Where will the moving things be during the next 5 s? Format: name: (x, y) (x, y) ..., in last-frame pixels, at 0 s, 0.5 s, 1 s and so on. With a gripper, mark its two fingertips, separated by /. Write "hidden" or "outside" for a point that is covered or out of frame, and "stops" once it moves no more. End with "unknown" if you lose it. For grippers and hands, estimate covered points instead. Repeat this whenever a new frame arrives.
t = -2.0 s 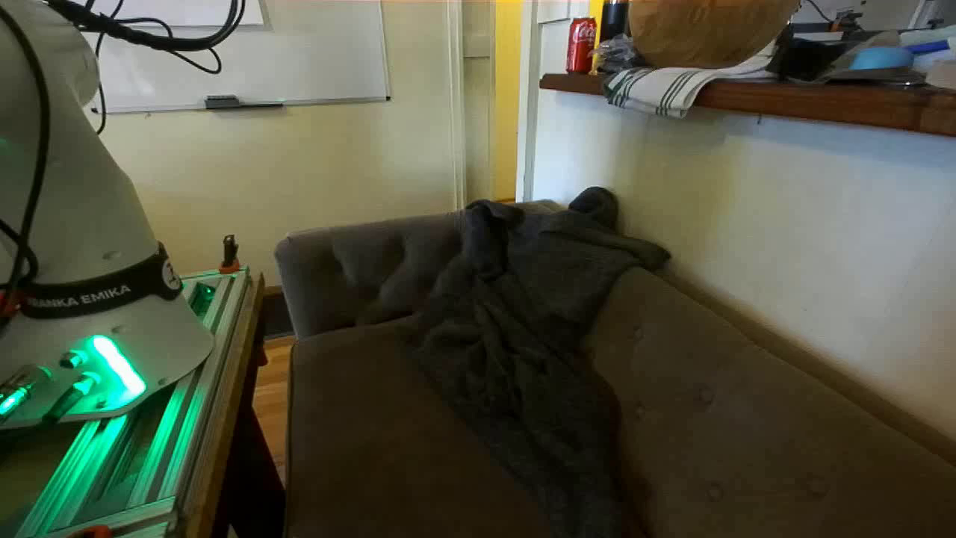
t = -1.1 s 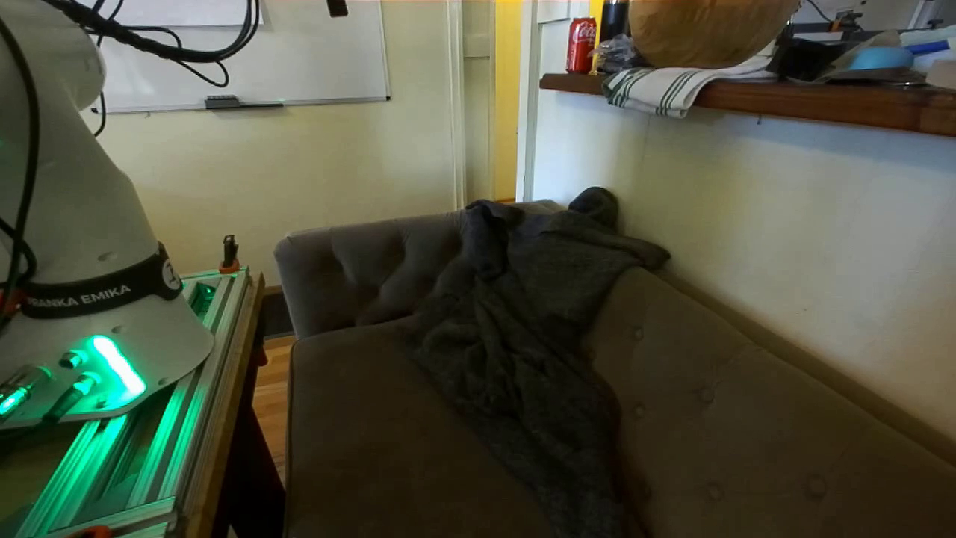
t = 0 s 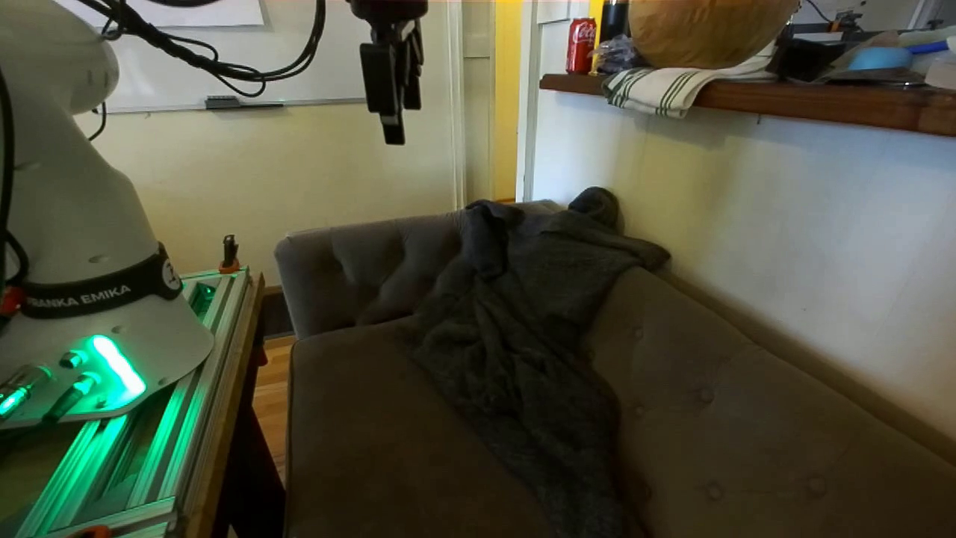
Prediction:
gripper: (399, 143)/(416, 112) (434, 147)/(451, 121) (448, 171)/(475, 145) (509, 217)/(533, 193) (522, 226)/(543, 205) (546, 226)/(560, 200) (558, 221)/(559, 195) (564, 242)/(562, 216) (575, 248)/(573, 233) (579, 238)/(579, 237) (568, 250)/(568, 249)

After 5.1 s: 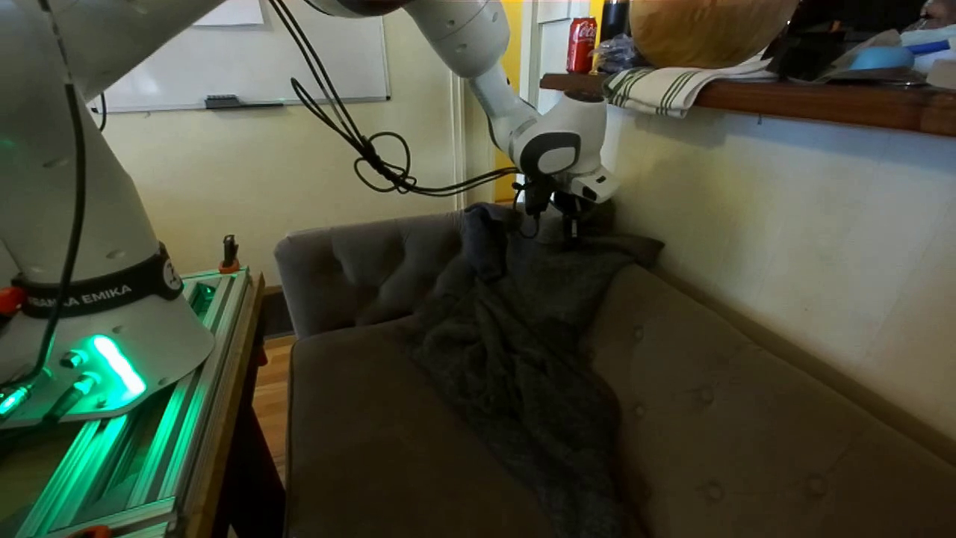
dark grey blanket: (529, 353) (529, 355) (529, 360) (528, 364) (525, 383) (520, 426) (511, 456) (515, 457) (536, 453) (546, 443) (534, 419)
gripper: (570, 249)/(569, 248) (589, 242)/(589, 241) (580, 257)/(581, 256) (582, 264)/(582, 263) (572, 356)/(573, 355) (510, 466)/(514, 465) (485, 507)/(490, 506) (523, 514)/(528, 513) outside (704, 388)/(708, 386) (594, 244)/(595, 243)

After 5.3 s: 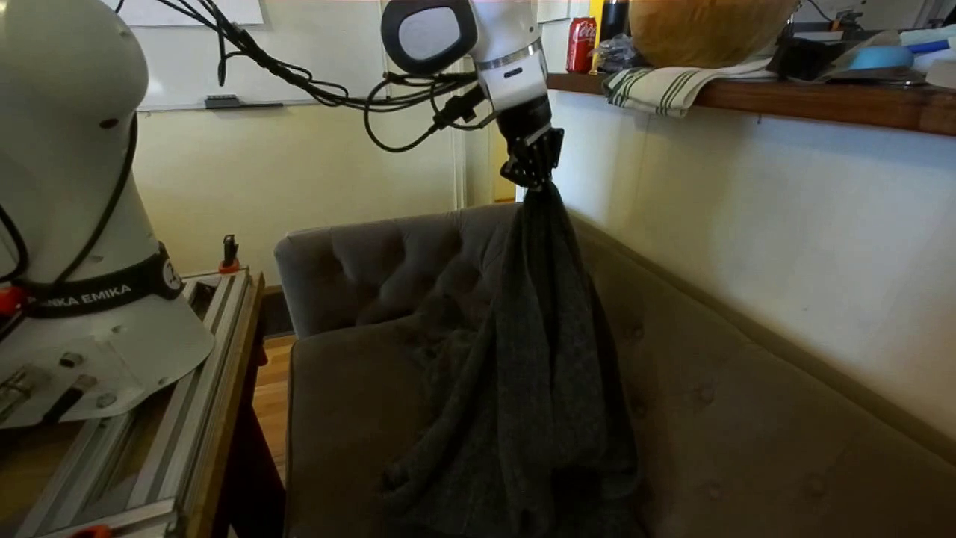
dark grey blanket: (526, 403) (505, 388) (505, 421) stops
gripper: (548, 201)/(549, 200) (494, 166)/(494, 165) (483, 182)/(487, 173) (514, 278)/(531, 255) (536, 404)/(549, 359) (577, 442)/(580, 394) (588, 408)/(582, 364) (555, 407)/(554, 365) (548, 458)/(553, 409) (571, 432)/(569, 388) (551, 461)/(554, 415)

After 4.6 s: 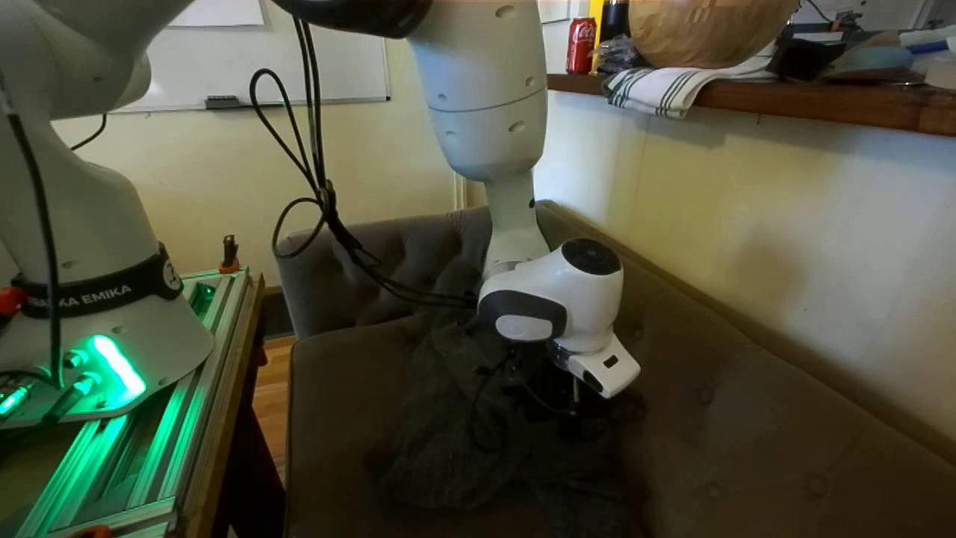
dark grey blanket: (505, 421) (505, 421) (505, 421) (505, 421) (505, 433) (519, 445) (534, 410) (536, 379) (527, 354) (518, 343) (509, 347)
gripper: (566, 434)/(565, 390) (547, 467)/(551, 421) (553, 443)/(553, 420) (551, 437)/(551, 432) (583, 500)/(584, 495) outside (629, 320)/(627, 316) (549, 212)/(547, 209) (528, 197)/(526, 195) (487, 219)/(485, 216) (433, 246)/(431, 243)

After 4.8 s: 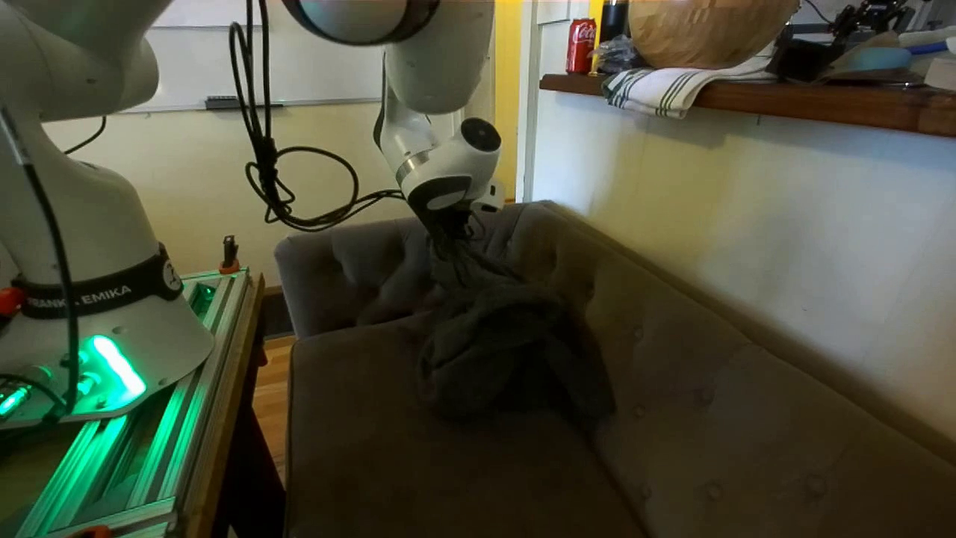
gripper: (447, 234)/(445, 231) (440, 256)/(433, 244) (457, 255)/(440, 227) (462, 241)/(445, 211) (449, 273)/(440, 241) (451, 285)/(445, 251) (474, 293)/(465, 259) (473, 326)/(469, 289) (483, 340)/(477, 302) (499, 348)/(488, 316) (483, 367)/(479, 332)

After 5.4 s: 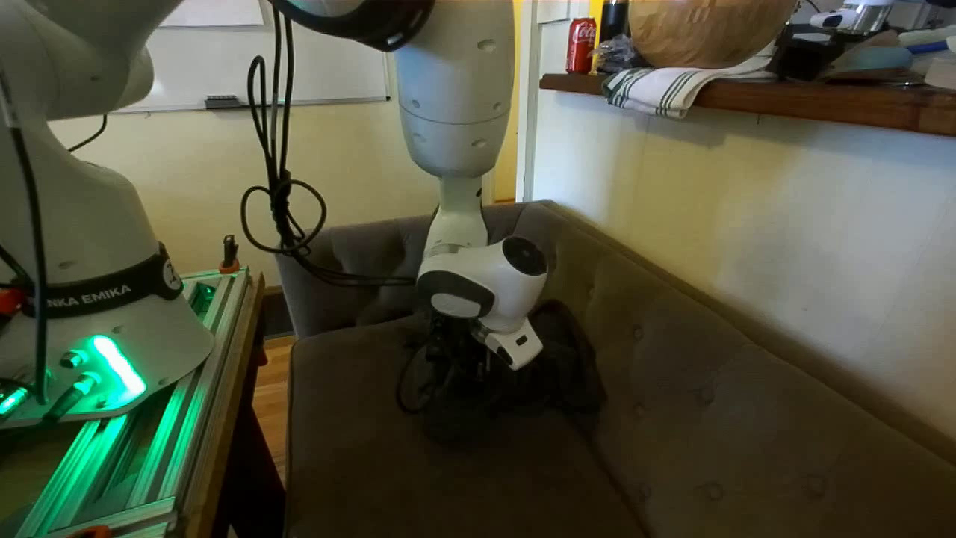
dark grey blanket: (506, 368) (510, 366) (514, 366) (523, 374) (525, 377) (512, 355) (504, 350) (505, 362) stops
gripper: (468, 389)/(470, 358) (487, 365)/(489, 355) (518, 358)/(519, 354) (517, 406)/(519, 400) (540, 336)/(541, 331) (504, 237)/(503, 234) (485, 226)/(483, 223) (471, 255)/(462, 234) (504, 322)/(492, 281) (511, 382)/(498, 342) (525, 362)/(512, 326)

